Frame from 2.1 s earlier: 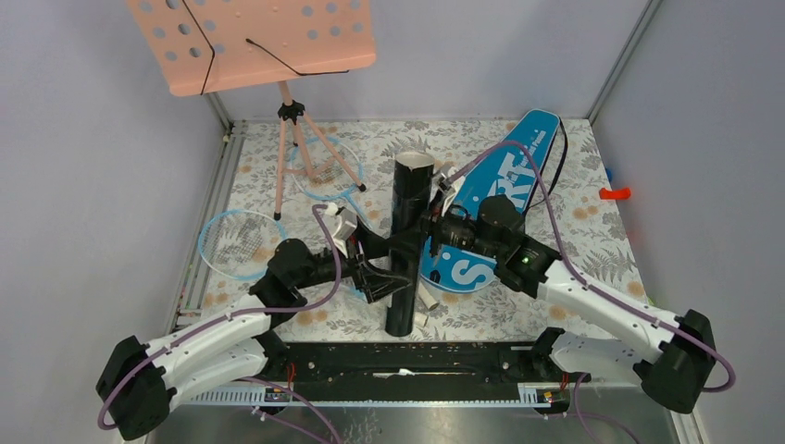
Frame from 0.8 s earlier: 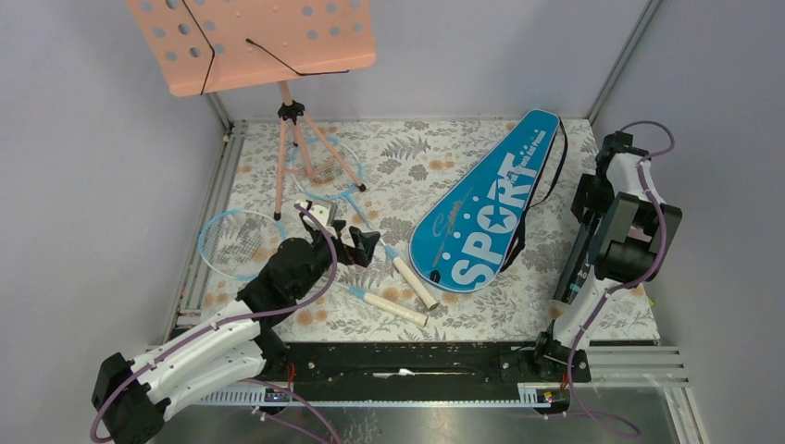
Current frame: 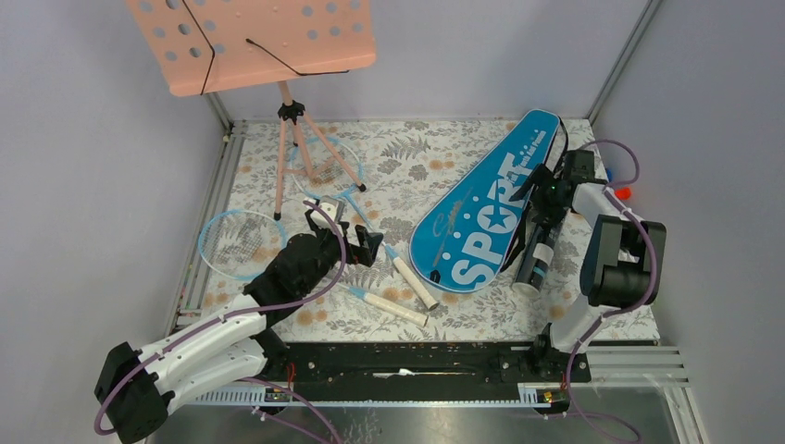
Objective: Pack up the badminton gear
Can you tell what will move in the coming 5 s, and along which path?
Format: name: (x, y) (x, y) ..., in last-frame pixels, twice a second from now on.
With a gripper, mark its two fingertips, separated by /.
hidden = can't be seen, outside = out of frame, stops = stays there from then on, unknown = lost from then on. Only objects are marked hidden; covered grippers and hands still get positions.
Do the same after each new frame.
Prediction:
blue and black racket bag: (483, 211) (477, 207) (483, 201) (479, 222) (455, 243) (436, 254) (430, 257) (392, 232) (352, 230) (332, 242) (324, 245)
robot's left gripper: (349, 222)/(381, 233) (349, 222)/(381, 233) (349, 220)/(382, 231) (338, 199)/(372, 215) (346, 164)/(380, 188) (419, 217)/(440, 239) (442, 240)/(443, 241) (381, 201)/(382, 202) (326, 211)/(327, 211) (292, 219)/(293, 219) (279, 224)/(280, 223)
robot's right gripper: (511, 200)/(532, 218) (511, 210)/(513, 213) (500, 170)/(500, 170) (499, 187)/(499, 187) (499, 214)/(499, 214) (483, 224)/(483, 224) (482, 225)/(482, 225) (471, 231)/(474, 189) (434, 200)/(450, 187) (379, 230)/(405, 222) (376, 258)/(392, 247)

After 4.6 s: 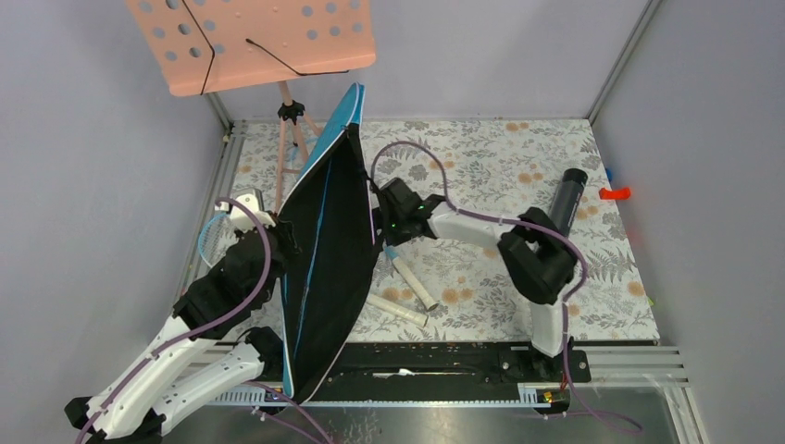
blue and black racket bag: (329, 245) (321, 245) (327, 246) (332, 247) (344, 247) (351, 249) (358, 250) (366, 241) (395, 216) (409, 214) (408, 224)
blue badminton racket: (363, 221) (363, 221) (388, 241) (460, 224) (474, 227) (473, 231) (472, 233) (475, 235) (505, 231) (480, 255) (445, 253)
robot's left gripper: (287, 222)/(288, 222) (279, 225)/(280, 225) (279, 225)/(280, 224) (286, 220)/(287, 220) (306, 214)/(307, 214) (325, 216)/(325, 216) (329, 214)/(330, 214) (341, 202)/(342, 202) (375, 173)/(375, 173) (400, 174)/(401, 174) (413, 202)/(414, 202)
robot's right gripper: (374, 248)/(398, 237) (381, 257)/(391, 250) (426, 267)/(428, 264) (500, 262)/(503, 259) (494, 259)/(498, 258) (468, 259)/(486, 255) (469, 243)/(479, 243) (477, 246)/(477, 246) (508, 246)/(508, 246) (490, 287)/(490, 287) (441, 252)/(441, 252)

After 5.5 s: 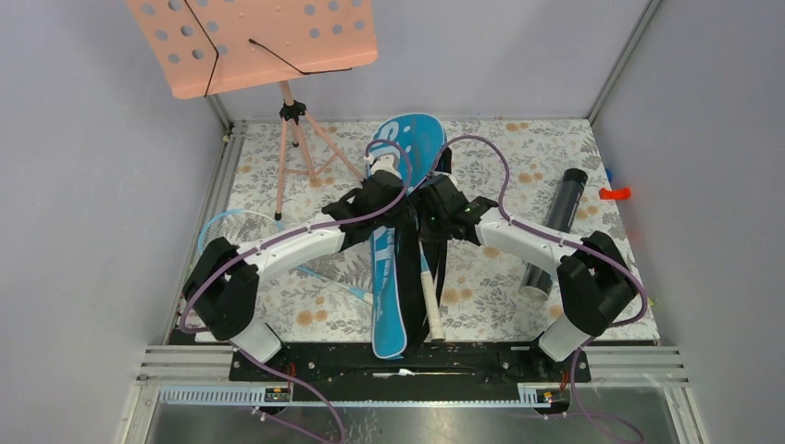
blue and black racket bag: (408, 233) (406, 215) (406, 220) (420, 231) (434, 241) (431, 252) (426, 257) (436, 247) (452, 241) (467, 238) (469, 245)
blue badminton racket: (421, 239) (406, 229) (405, 228) (418, 233) (431, 238) (427, 245) (422, 248) (436, 247) (455, 244) (474, 240) (478, 245)
robot's left gripper: (415, 213)/(416, 213) (415, 211)/(416, 211) (413, 211)/(414, 211) (418, 210)/(418, 210) (419, 205)/(420, 205) (424, 212)/(425, 212) (424, 217)/(425, 217) (399, 210)/(413, 209) (332, 234)/(363, 219) (329, 279)/(352, 258) (333, 278)/(341, 270)
robot's right gripper: (420, 235)/(420, 235) (400, 230)/(400, 230) (398, 225)/(398, 225) (396, 222)/(396, 222) (413, 208)/(430, 214) (460, 231)/(490, 233) (459, 250)/(460, 250) (470, 214)/(470, 214) (494, 191)/(494, 191) (492, 195)/(492, 195) (491, 201)/(491, 201)

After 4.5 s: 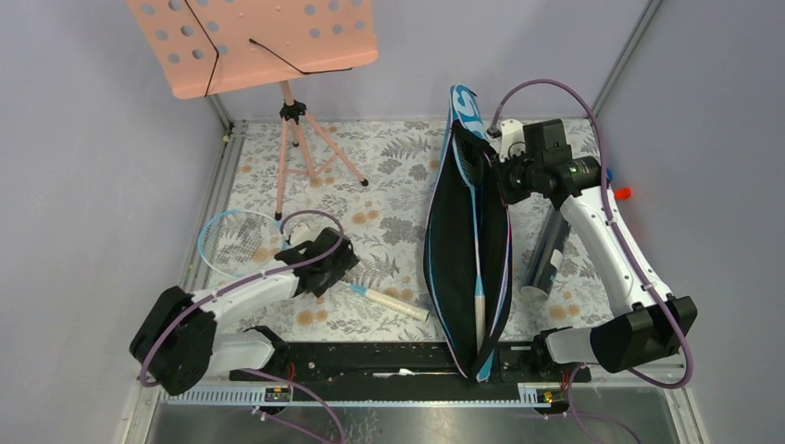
blue and black racket bag: (469, 238) (469, 245) (471, 245) (465, 245) (458, 242) (453, 242) (451, 242) (453, 238) (453, 237) (456, 235) (440, 233)
blue badminton racket: (476, 239) (478, 245) (483, 245) (476, 245) (471, 242) (466, 242) (465, 242) (465, 238) (465, 237) (467, 235) (449, 233)
blue badminton racket: (310, 271) (314, 266) (282, 271) (283, 260) (308, 261) (371, 296) (394, 277) (387, 269) (378, 261) (388, 258) (400, 255)
robot's left gripper: (328, 282)/(352, 261) (333, 278)/(341, 270) (300, 286)/(301, 285) (290, 271)/(291, 270) (313, 285)/(314, 285) (359, 311)/(361, 312) (382, 295)/(383, 295) (374, 291)/(375, 292) (360, 280)/(361, 280) (381, 275)/(381, 275) (396, 273)/(396, 274)
robot's right gripper: (492, 195)/(492, 195) (491, 202)/(491, 202) (494, 202)/(494, 202) (487, 201)/(487, 201) (478, 195)/(478, 195) (472, 193)/(472, 193) (471, 193)/(471, 193) (467, 190)/(467, 190) (468, 189)/(468, 189) (473, 190)/(473, 190) (468, 196)/(468, 196)

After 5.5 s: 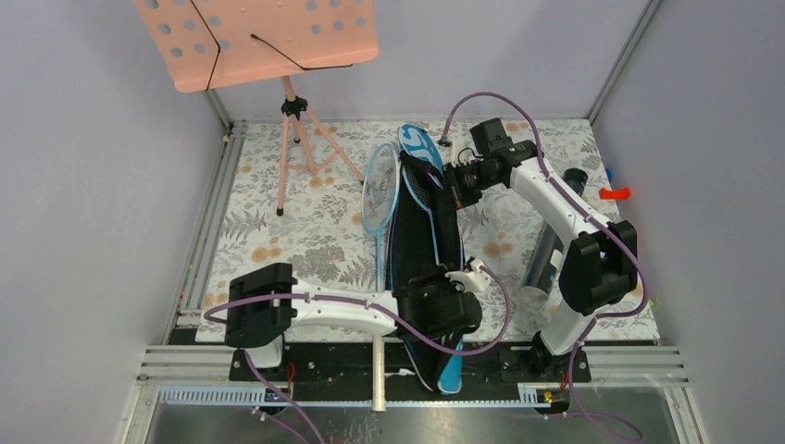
blue and black racket bag: (427, 255) (433, 254) (434, 254) (436, 253) (438, 245) (441, 236) (440, 236) (431, 243) (418, 247) (411, 251) (411, 257)
blue badminton racket: (434, 253) (441, 253) (443, 253) (445, 252) (447, 244) (450, 236) (449, 236) (437, 243) (424, 247) (418, 251) (417, 256)
blue badminton racket: (380, 272) (381, 272) (381, 272) (386, 273) (383, 267) (368, 265) (380, 265) (397, 262) (409, 254) (407, 257) (407, 264)
robot's left gripper: (428, 264)/(428, 264) (364, 252)/(402, 263) (359, 283)/(384, 283) (393, 291)/(394, 291) (388, 274)/(389, 275) (358, 284)/(359, 285) (376, 278)/(378, 279) (398, 277)/(400, 278) (415, 247)/(417, 248) (414, 237)/(418, 238) (411, 243)/(413, 243)
robot's right gripper: (440, 212)/(440, 212) (441, 207)/(441, 207) (440, 207)/(440, 207) (440, 208)/(440, 208) (448, 201)/(448, 201) (459, 188)/(459, 188) (456, 189)/(456, 189) (441, 197)/(441, 197) (418, 214)/(418, 214) (419, 207)/(419, 207) (416, 221)/(416, 221)

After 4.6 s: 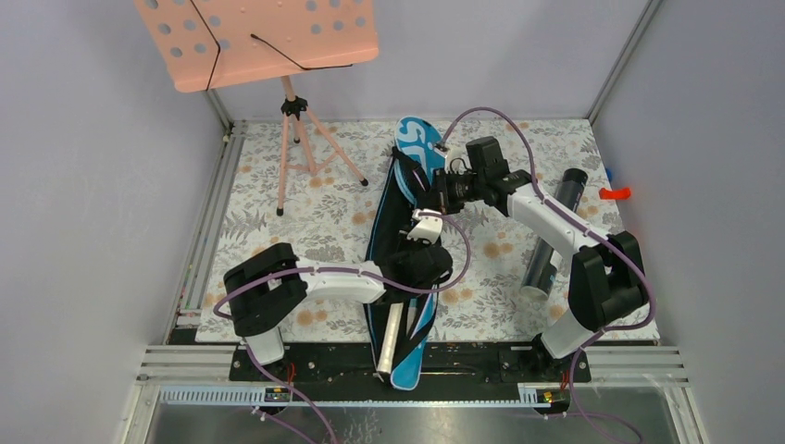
black shuttlecock tube: (554, 233) (554, 233) (554, 233) (554, 233) (554, 233) (554, 231) (552, 226) (551, 222) (526, 208) (507, 199) (519, 206)
blue and black racket bag: (410, 253) (411, 259) (416, 250) (432, 231) (441, 246) (443, 257) (442, 249) (441, 241) (422, 199) (410, 166) (428, 182)
blue badminton racket: (417, 253) (417, 258) (417, 249) (429, 229) (440, 239) (442, 248) (442, 242) (442, 236) (420, 198) (406, 170) (426, 188)
blue badminton racket: (405, 259) (407, 266) (414, 256) (429, 231) (440, 241) (442, 249) (442, 242) (442, 235) (420, 195) (406, 165) (425, 183)
robot's left gripper: (408, 237)/(413, 238) (408, 242)/(417, 243) (365, 222)/(406, 224) (306, 178)/(349, 195) (326, 161)/(339, 202) (328, 188)/(328, 228) (333, 208)/(329, 239) (320, 221)/(320, 226) (308, 198)/(310, 203) (360, 199)/(362, 203) (385, 238)/(388, 242)
robot's right gripper: (416, 215)/(416, 215) (416, 221)/(416, 221) (419, 208)/(419, 208) (428, 183)/(428, 183) (431, 212)/(431, 212) (433, 239)/(433, 239) (429, 239)/(429, 239) (425, 231)/(422, 210) (447, 203)/(477, 179) (436, 227)/(463, 212) (425, 239)/(442, 226)

